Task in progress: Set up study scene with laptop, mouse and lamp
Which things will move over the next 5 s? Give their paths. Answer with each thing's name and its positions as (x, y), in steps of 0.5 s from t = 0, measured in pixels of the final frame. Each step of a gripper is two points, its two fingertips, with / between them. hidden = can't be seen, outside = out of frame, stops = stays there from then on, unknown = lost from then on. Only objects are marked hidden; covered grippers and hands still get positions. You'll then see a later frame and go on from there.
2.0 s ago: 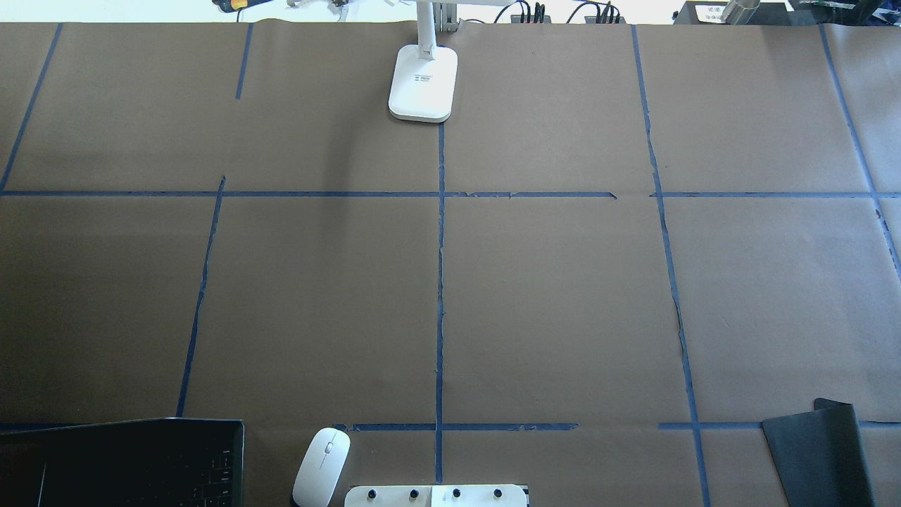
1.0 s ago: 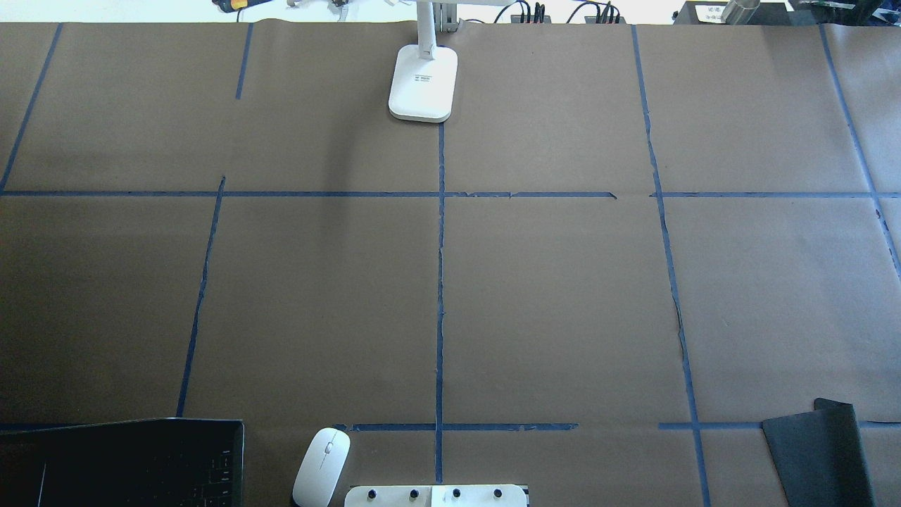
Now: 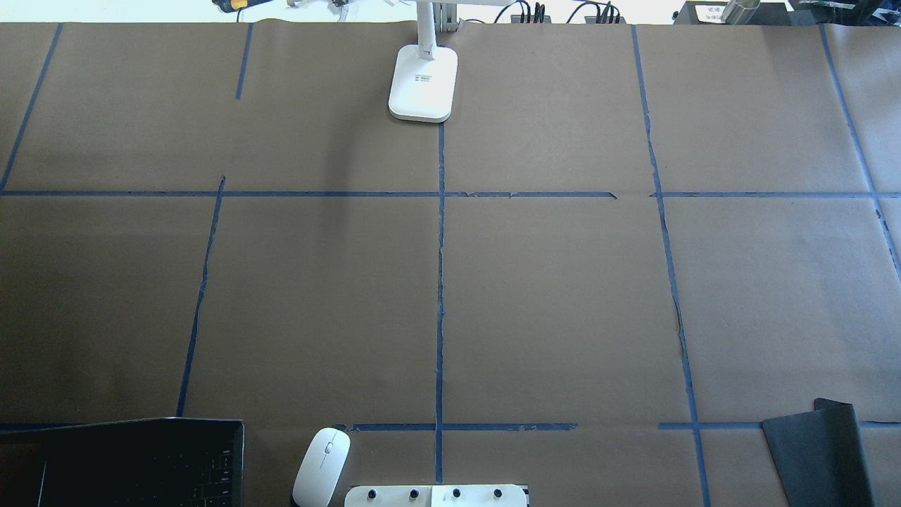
grey laptop: (122, 482) (122, 482) (122, 482) (122, 482) (122, 482) (122, 482) (122, 479) (123, 465) (129, 442) (155, 400) (208, 317)
robot's left gripper: outside outside (7, 212)/(28, 265) (52, 314)/(53, 380) (61, 380)/(52, 452) (61, 405)/(51, 477) (66, 414)/(59, 469) (52, 401)/(51, 407) (49, 381)/(49, 384) (77, 321)/(77, 324) (153, 231)/(152, 234)

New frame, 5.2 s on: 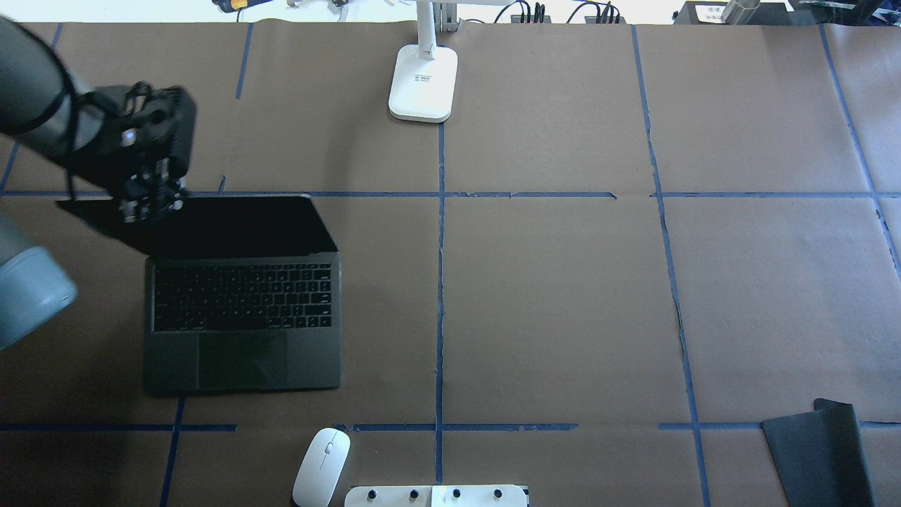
grey laptop: (225, 289) (294, 237) (353, 195) (372, 179) stops
robot's left gripper: (190, 206)/(190, 209) (279, 152)/(279, 155) (348, 109)/(348, 112) (363, 93)/(363, 97) (352, 70)/(356, 106) (269, 80)/(277, 130) (142, 142)/(172, 183) (4, 199)/(50, 228) outside/(8, 246) stops
robot's right gripper: outside outside outside outside outside outside outside (877, 231)/outside (884, 321)/outside outside (893, 417)/outside

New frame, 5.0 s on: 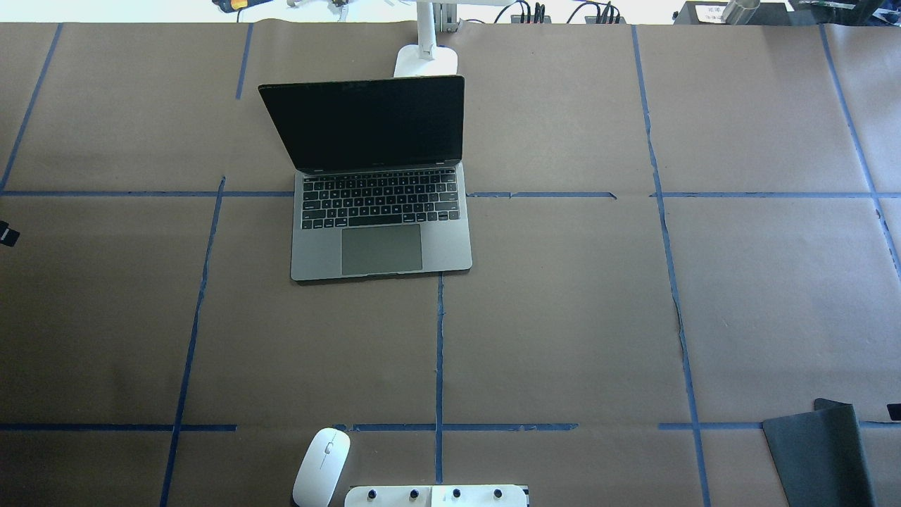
dark mouse pad: (821, 462) (821, 462) (817, 463) (813, 464) (789, 456) (726, 410) (662, 332) (586, 272) (537, 227) (539, 212) (539, 206)
robot's left gripper: outside/(12, 241) outside/(13, 241) outside/(14, 242) outside/(15, 243) outside/(16, 243) outside/(15, 243) outside/(17, 242) outside/(20, 241) outside/(22, 241) outside/(22, 241) outside/(45, 225)
robot's right gripper: (893, 417)/outside (846, 428)/(893, 426) (829, 440)/(868, 438) (834, 440)/(845, 439) (822, 432)/(822, 432) (756, 382)/(756, 382) (694, 306)/(694, 306) (610, 235)/(611, 235) (563, 197)/(563, 197) (571, 185)/(572, 185) (572, 173)/(606, 183)

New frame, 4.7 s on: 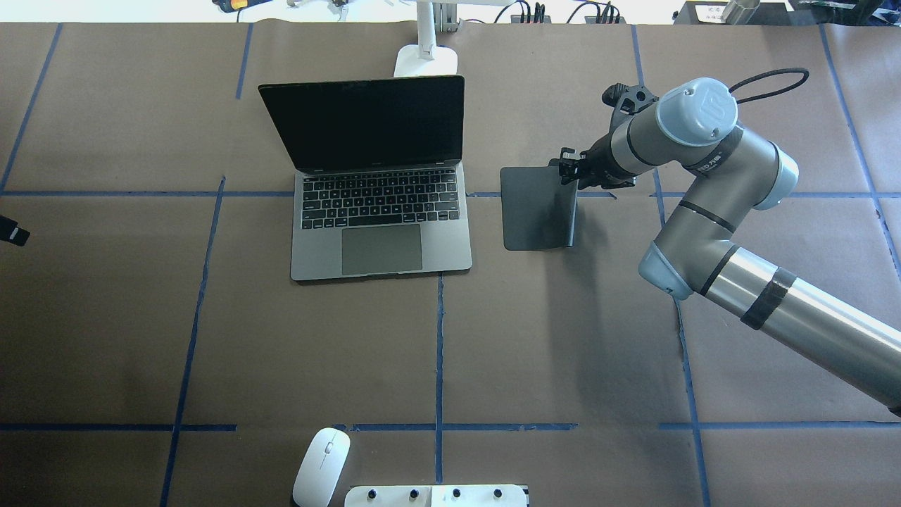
robot's left gripper: outside/(23, 240) (21, 204)/(72, 218) (114, 232)/(165, 247) (192, 309)/(245, 323) (244, 412)/(299, 428) (278, 460)/(334, 478) (290, 470)/(345, 489) (293, 471)/(347, 490) (292, 472)/(345, 490) (297, 474)/(339, 489) (303, 470)/(339, 482)
robot's right gripper: (569, 185)/(577, 188) (588, 163)/(631, 173) (673, 148)/(722, 146) (812, 170)/(863, 154) outside outside stops

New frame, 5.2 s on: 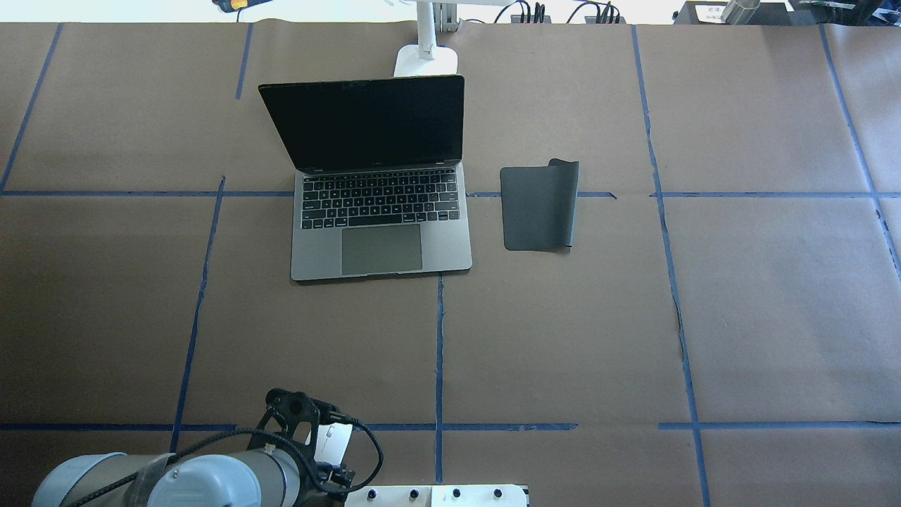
white mouse: (327, 455) (376, 394) (425, 334) (496, 261) (549, 220) (553, 210) stops
robot's left gripper: (306, 459)/(342, 471) (333, 400)/(370, 412) (403, 343)/(441, 350) (478, 272)/(515, 276) (530, 229)/(565, 231) (536, 218)/(568, 219) (544, 213)/(595, 215) (548, 209)/(602, 210) (479, 225)/(534, 231) (324, 237)/(378, 255) (137, 198)/(189, 222)

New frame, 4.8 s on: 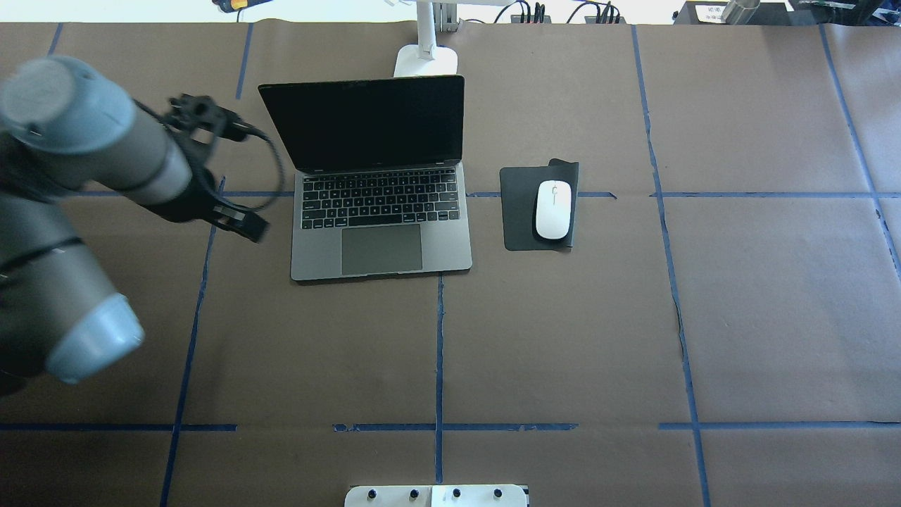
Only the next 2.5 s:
robot's left gripper: (203, 213)/(256, 235) (14, 175)/(63, 204) outside outside outside outside

